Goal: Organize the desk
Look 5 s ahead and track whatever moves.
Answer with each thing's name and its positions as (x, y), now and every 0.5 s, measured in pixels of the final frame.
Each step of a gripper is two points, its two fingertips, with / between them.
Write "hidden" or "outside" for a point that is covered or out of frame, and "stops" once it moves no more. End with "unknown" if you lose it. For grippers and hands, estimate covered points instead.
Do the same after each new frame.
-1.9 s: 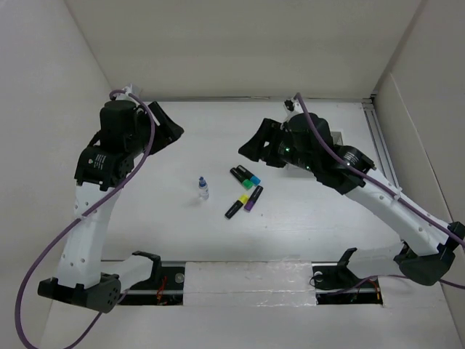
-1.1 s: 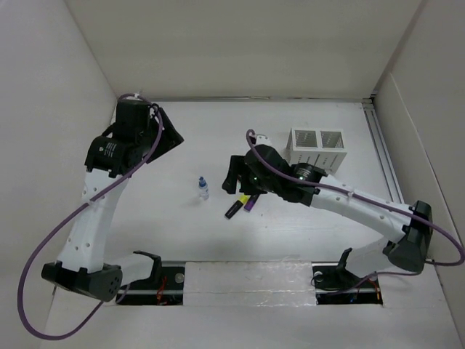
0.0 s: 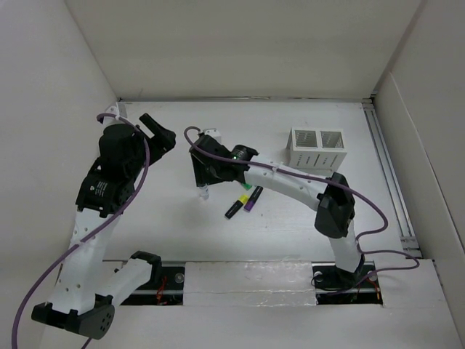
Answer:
small clear bottle with blue cap: (203, 188) (203, 188) (203, 188) (203, 188) (210, 178) (256, 126) (299, 129) (335, 133) (329, 140) stops
robot's left gripper: (154, 146)/(173, 133) (134, 122)/(154, 107) (125, 122)/(145, 106) (126, 123)/(146, 107) (132, 125)/(151, 110) (171, 136)/(187, 130) (185, 153)/(201, 149) (189, 156)/(207, 156) (199, 148)/(217, 148) (201, 150)/(219, 152) (240, 162)/(259, 169)
robot's right gripper: (198, 180)/(212, 178) (196, 182)/(206, 179) (197, 185)/(207, 182) (199, 183)/(206, 181) (201, 179)/(206, 178) (271, 106)/(276, 109) (345, 113)/(349, 117) (339, 127)/(343, 131) (331, 137)/(335, 140) (330, 128)/(336, 134) (262, 179)/(271, 182)

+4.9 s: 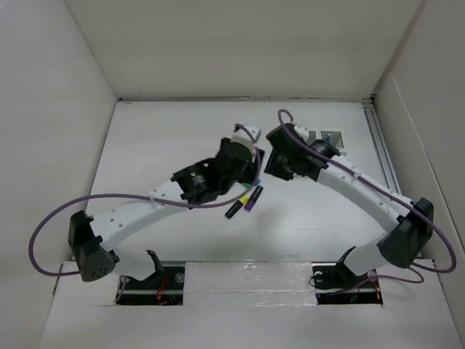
purple-capped highlighter: (254, 198) (254, 198) (254, 198) (255, 200) (263, 189) (310, 140) (317, 132) (313, 134) (308, 135) hidden hidden
robot's left gripper: (237, 159)/(255, 165) (194, 142)/(215, 141) (184, 157)/(205, 154) (182, 158)/(204, 155) (182, 154)/(204, 151) (190, 152)/(211, 150) (187, 151)/(209, 148) (188, 151)/(210, 149) (190, 152)/(212, 149) (190, 151)/(212, 148) (183, 141)/(207, 137)
robot's right gripper: (267, 170)/(273, 172) (250, 189)/(259, 193) (255, 189)/(264, 193) (256, 193)/(261, 195) (265, 182)/(270, 185) (330, 111)/(334, 115) (321, 124)/(326, 127) (318, 125)/(322, 127) (313, 126)/(318, 128) (308, 124)/(314, 128) (264, 190)/(264, 190)

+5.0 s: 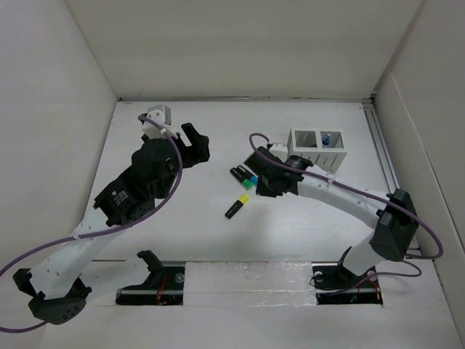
yellow-capped highlighter: (237, 207) (237, 207) (237, 206) (242, 197) (269, 155) (300, 139) (313, 133) (309, 135) hidden (307, 145) (307, 145)
robot's left gripper: (183, 141)/(207, 137) (191, 143)/(217, 139) (162, 128)/(184, 121) (169, 147)/(191, 144) (182, 159)/(204, 157) (197, 153)/(220, 153) (198, 152)/(221, 153) (197, 151)/(221, 152) (190, 138)/(214, 137) (181, 134)/(206, 131) (172, 137)/(197, 133)
robot's right gripper: (262, 192)/(262, 192) (235, 201)/(249, 205) (235, 198)/(245, 202) (240, 199)/(245, 200) (289, 128)/(293, 132) (334, 115)/(338, 119) (319, 123)/(323, 126) (310, 122)/(320, 128) (275, 143)/(275, 143) (249, 174)/(260, 173) (246, 173)/(257, 172)

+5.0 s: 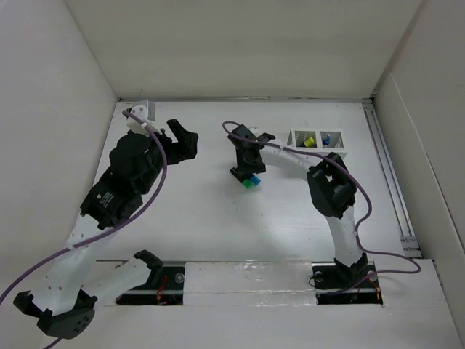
blue-capped highlighter: (248, 174) (250, 173) (252, 169) (272, 136) (312, 122) (310, 132) (301, 141) hidden (299, 143) stops
green-capped highlighter: (241, 179) (241, 179) (240, 179) (240, 179) (240, 179) (240, 179) (240, 179) (240, 179) (240, 179) (240, 179) (263, 135)
robot's left gripper: (172, 137)/(196, 134) (167, 142)/(192, 138) (169, 142)/(193, 138) (174, 141)/(198, 137) (178, 135)/(202, 132) (181, 132)/(206, 129) (181, 129)/(206, 126) (178, 130)/(203, 127) (173, 133)/(198, 129) stops
robot's right gripper: (246, 173)/(257, 172) (242, 165)/(252, 164) (247, 164)/(252, 164) (270, 116)/(275, 117) (317, 108)/(321, 111) (314, 119)/(319, 122) (305, 123)/(315, 129) (258, 142)/(265, 143) (238, 176)/(252, 175) (239, 172)/(242, 172) (252, 138)/(257, 138)

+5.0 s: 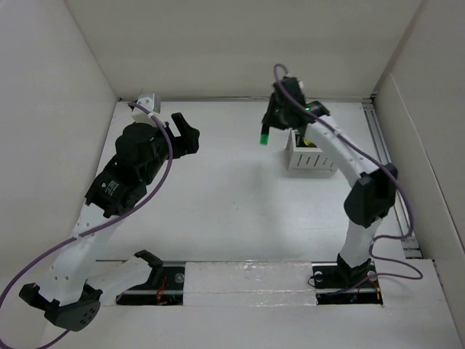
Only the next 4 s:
green-capped highlighter: (265, 132) (312, 120) (311, 131) (308, 136) (305, 139) (305, 141) stops
robot's left gripper: (173, 134)/(198, 130) (176, 132)/(201, 129) (177, 132)/(202, 128) (177, 132)/(202, 129) (177, 132)/(202, 129) (180, 132)/(206, 128) (186, 133)/(212, 129) (185, 151)/(208, 143) (184, 160)/(204, 151)
robot's right gripper: (265, 121)/(269, 123) (317, 109)/(321, 111) (315, 122)/(320, 125) (311, 127)/(316, 130) (304, 132)/(312, 136) (309, 123)/(309, 123) (249, 186)/(251, 186) (254, 210)/(269, 211) (263, 223)/(278, 224)

